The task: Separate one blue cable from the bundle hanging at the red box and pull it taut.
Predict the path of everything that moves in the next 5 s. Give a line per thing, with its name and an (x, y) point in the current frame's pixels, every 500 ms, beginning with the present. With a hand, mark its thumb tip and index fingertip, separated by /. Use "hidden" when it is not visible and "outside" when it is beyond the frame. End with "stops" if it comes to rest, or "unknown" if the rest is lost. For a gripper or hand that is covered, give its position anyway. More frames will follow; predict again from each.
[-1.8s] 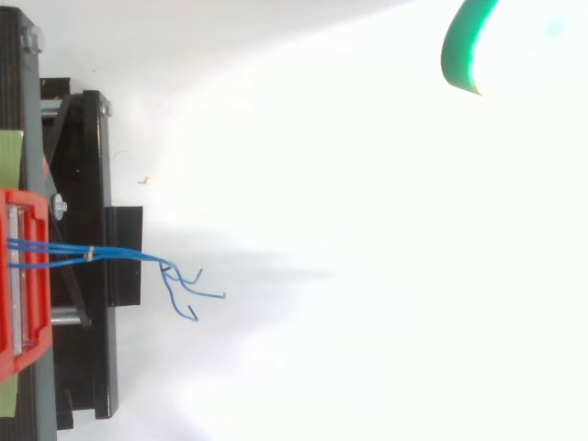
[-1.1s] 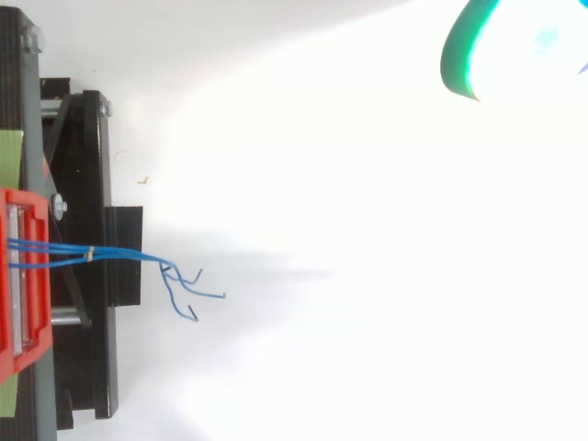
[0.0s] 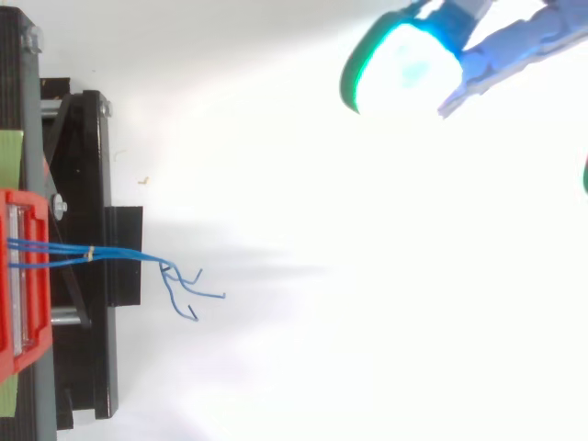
five-fingered robot hand: (579, 182)/(377, 124) (314, 178)/(211, 123) (233, 211)/(160, 154) (197, 259)/(124, 197) (178, 323)/(106, 264) (162, 371)/(91, 318) (157, 354)/(89, 317) (150, 293)/(96, 286) (144, 281)/(100, 280) (139, 289)/(105, 289) (138, 282)/(111, 286)

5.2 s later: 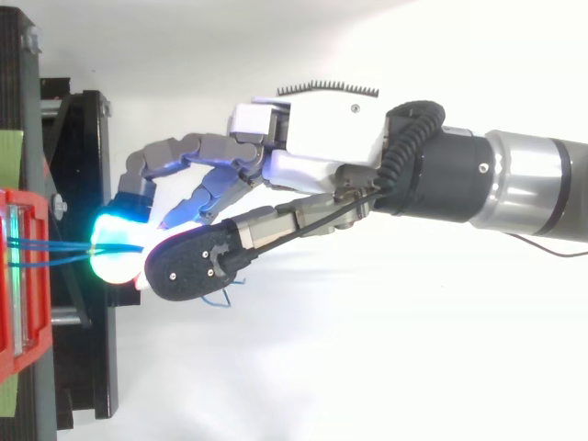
bundle of blue cables: (120, 255) (130, 253) (145, 251) (145, 255) (145, 264) (145, 270) (145, 272) (144, 277) (144, 278) (144, 281) (145, 283)
five-fingered robot hand: (139, 273)/(114, 280) (145, 277)/(122, 284) (142, 275)/(130, 284) (147, 289)/(138, 288) (155, 305)/(144, 297) (163, 328)/(149, 305) (149, 282)/(153, 308) (152, 307)/(153, 314) (160, 331)/(153, 316) (177, 352)/(155, 318) (165, 340)/(159, 322)

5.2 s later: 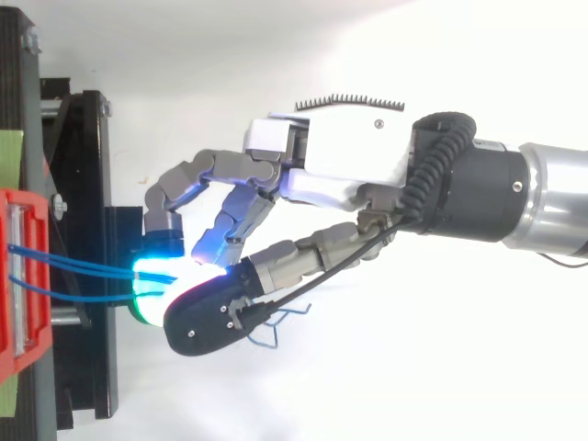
bundle of blue cables: (145, 284) (146, 284) (146, 285) (147, 285) (146, 286) (146, 287) (145, 287) (144, 287) (143, 293) (139, 292) (137, 297)
five-fingered robot hand: (160, 335)/(161, 323) (160, 337)/(163, 325) (160, 338)/(166, 326) (160, 340)/(168, 327) (159, 331)/(168, 329) (157, 323)/(169, 331) (157, 320)/(170, 332) (164, 343)/(172, 329) (175, 360)/(172, 331) (162, 337)/(169, 331) (176, 363)/(163, 330)

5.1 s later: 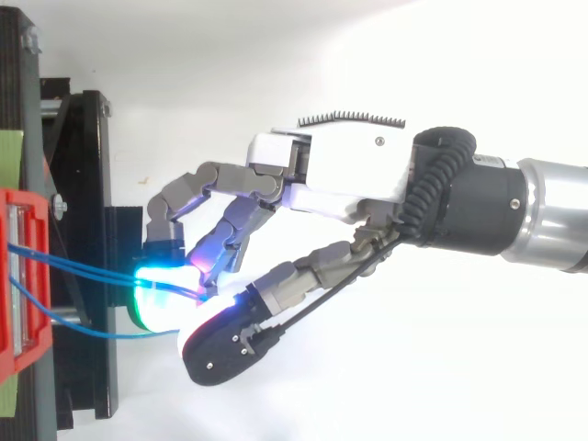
bundle of blue cables: (137, 298) (136, 298) (135, 298) (135, 299) (134, 298) (136, 299) (134, 296) (137, 299) (135, 311) (135, 305) (135, 304)
five-fingered robot hand: (180, 369)/(161, 330) (177, 358)/(161, 330) (163, 343)/(161, 330) (165, 347)/(162, 332) (159, 330)/(164, 332) (156, 332)/(164, 333) (153, 307)/(167, 332) (153, 326)/(168, 334) (168, 361)/(160, 339) (163, 347)/(159, 334) (159, 345)/(159, 333)

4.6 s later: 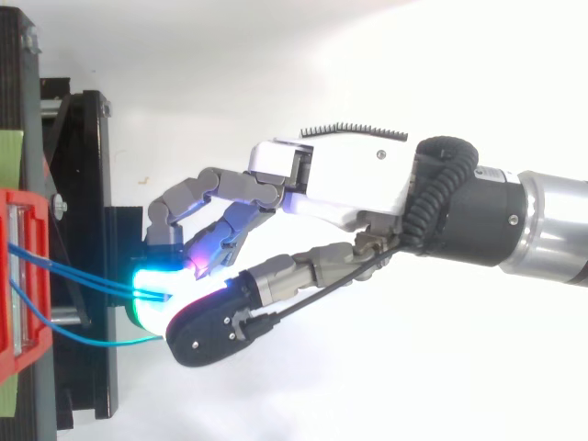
five-fingered robot hand: (162, 345)/(159, 333) (159, 345)/(159, 333) (170, 364)/(159, 333) (166, 360)/(160, 335) (167, 364)/(160, 335) (157, 341)/(163, 337) (157, 353)/(164, 340) (172, 378)/(164, 341) (163, 359)/(164, 342) (173, 380)/(164, 343) (162, 361)/(164, 348)

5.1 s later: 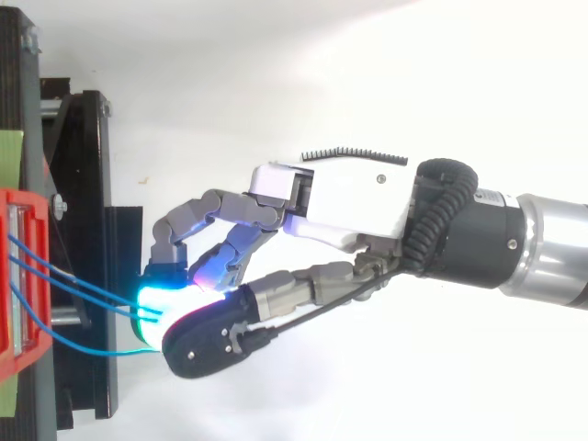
five-fingered robot hand: (158, 355)/(164, 349) (161, 370)/(164, 348) (159, 358)/(164, 349) (153, 345)/(169, 347) (159, 356)/(170, 346) (161, 361)/(170, 346) (158, 362)/(170, 346) (171, 381)/(168, 346) (178, 392)/(169, 349) stops

